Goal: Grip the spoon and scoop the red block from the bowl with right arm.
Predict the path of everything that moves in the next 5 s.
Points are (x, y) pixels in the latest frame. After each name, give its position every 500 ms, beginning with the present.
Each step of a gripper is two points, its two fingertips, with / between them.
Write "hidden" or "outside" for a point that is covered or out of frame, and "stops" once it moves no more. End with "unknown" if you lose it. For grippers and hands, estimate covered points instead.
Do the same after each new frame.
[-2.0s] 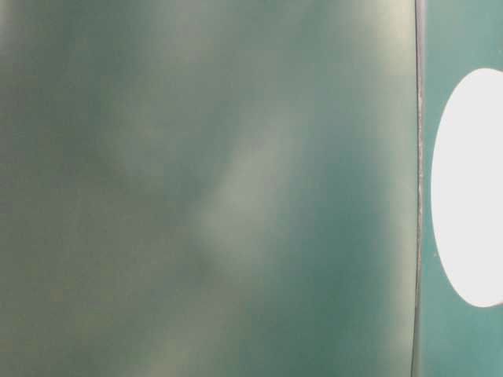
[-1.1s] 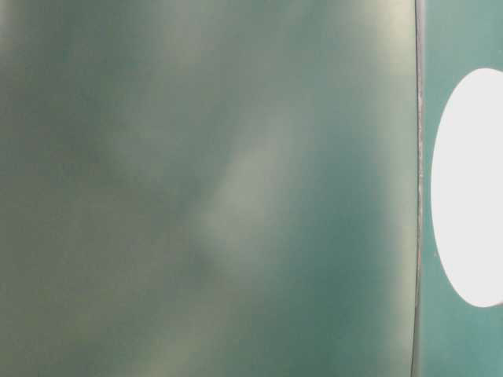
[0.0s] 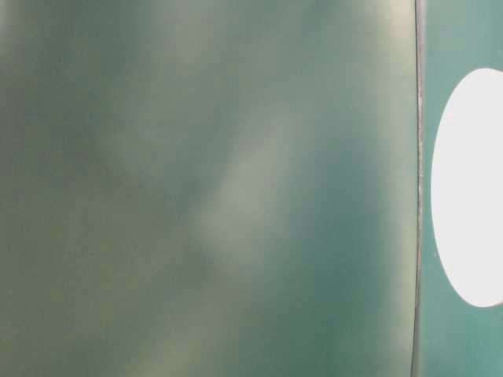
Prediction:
red plastic spoon: hidden hidden hidden hidden hidden hidden hidden hidden hidden (487, 24) (383, 67)

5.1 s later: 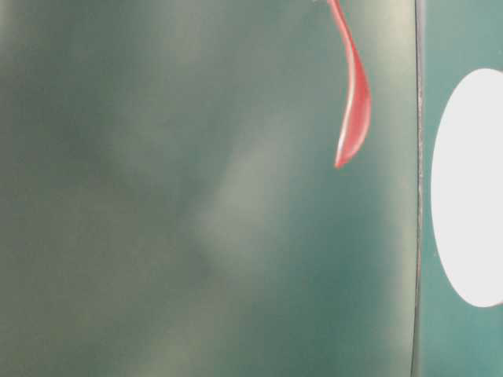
red plastic spoon: (356, 79) (310, 123) (395, 136) (428, 128) (471, 101) (487, 127) (465, 205) (425, 219) (430, 192) (429, 178) (459, 162)
small red-orange block: hidden hidden hidden hidden hidden hidden (493, 270) (450, 281) (456, 256) (448, 245) (472, 224)
white bowl: (481, 188) (481, 188) (481, 188) (481, 188) (481, 188) (480, 190) (477, 197) (480, 191) stops
black robot gripper: outside (280, 46)/(265, 50) (342, 76)/(331, 82) (365, 80)/(356, 87) (405, 63)/(398, 70) (431, 93)/(425, 100) (407, 164)/(401, 170) (363, 171)/(358, 178) (365, 141)/(359, 149) (367, 123)/(360, 130) (404, 99)/(394, 105)

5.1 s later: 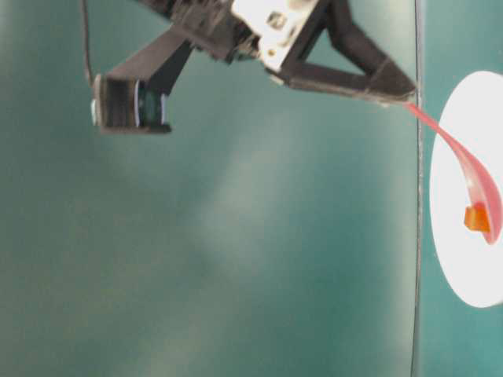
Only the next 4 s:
red plastic spoon: (466, 159) (460, 164) (454, 169) (423, 166) (384, 161) (345, 157) (347, 148) (344, 149) (343, 149)
small red-orange block: (479, 219) (466, 221) (453, 223) (419, 218) (379, 210) (338, 203) (342, 195) (338, 196) (337, 196)
black robot gripper: (413, 94)/(402, 100) (418, 95)/(406, 100) (422, 95)/(409, 101) (395, 90)/(380, 96) (358, 83)/(343, 89) (322, 77)/(305, 82) (321, 70)/(304, 76) (319, 73)/(303, 79) (318, 75)/(303, 81)

